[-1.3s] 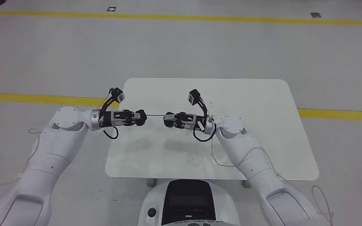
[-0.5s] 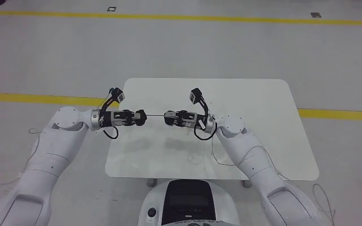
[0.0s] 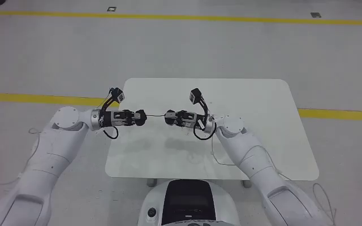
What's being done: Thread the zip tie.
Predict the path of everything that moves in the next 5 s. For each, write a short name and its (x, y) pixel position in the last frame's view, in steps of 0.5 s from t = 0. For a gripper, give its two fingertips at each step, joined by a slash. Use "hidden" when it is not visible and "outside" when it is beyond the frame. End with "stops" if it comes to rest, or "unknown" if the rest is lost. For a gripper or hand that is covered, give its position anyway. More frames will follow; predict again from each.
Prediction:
black zip tie: (154, 116) (154, 116) (153, 117) (153, 117) (151, 118) (149, 118) (149, 119) (149, 120) (149, 120) (148, 122) (147, 123)
robot's left gripper: (146, 117)/(146, 117) (145, 120)/(145, 113) (147, 126)/(144, 115) (152, 127)/(149, 116) (153, 129)/(150, 119) (154, 127)/(151, 117) (154, 128)/(148, 116) (155, 130)/(150, 118) (157, 132)/(151, 120) (155, 127)/(154, 124) (155, 126)/(155, 124)
robot's right gripper: (164, 115)/(164, 115) (164, 114)/(164, 114) (163, 115)/(163, 115) (161, 115)/(161, 116) (158, 118)/(158, 119) (158, 118)/(157, 118) (158, 119)/(158, 120) (159, 119)/(159, 119) (158, 119)/(158, 119) (158, 121)/(158, 121) (156, 123)/(156, 123)

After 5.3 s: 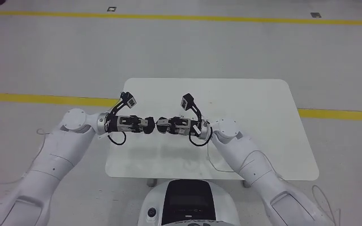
robot's right gripper: (156, 123)/(156, 123) (155, 124)/(155, 124) (155, 124)/(155, 124) (164, 110)/(161, 126) (165, 110)/(162, 127) (165, 110)/(162, 127) (165, 109)/(162, 127) (168, 106)/(175, 122) (166, 109)/(179, 123) (165, 109)/(187, 117) (166, 108)/(189, 115)

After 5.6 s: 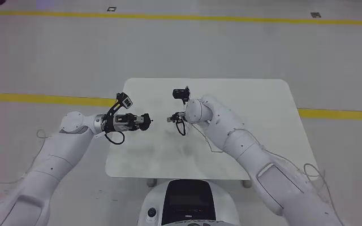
robot's right gripper: (166, 120)/(192, 118) (164, 123)/(191, 118) (164, 125)/(192, 119) (163, 128)/(191, 121) (164, 127)/(191, 122) (165, 125)/(192, 119) (173, 124)/(185, 122) (179, 124)/(181, 124) (178, 125)/(183, 124) (177, 126)/(183, 125) (176, 131)/(184, 129)

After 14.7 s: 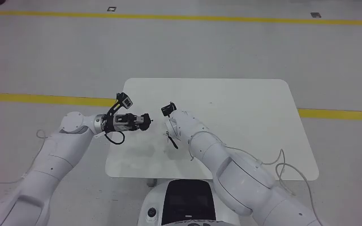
robot's right gripper: (178, 130)/(183, 128) (179, 131)/(182, 130) (180, 130)/(180, 130) (179, 129)/(180, 128) (177, 125)/(178, 124) (175, 121)/(176, 121) (176, 122)/(176, 122) (175, 123)/(176, 123) (177, 127)/(182, 123) stops

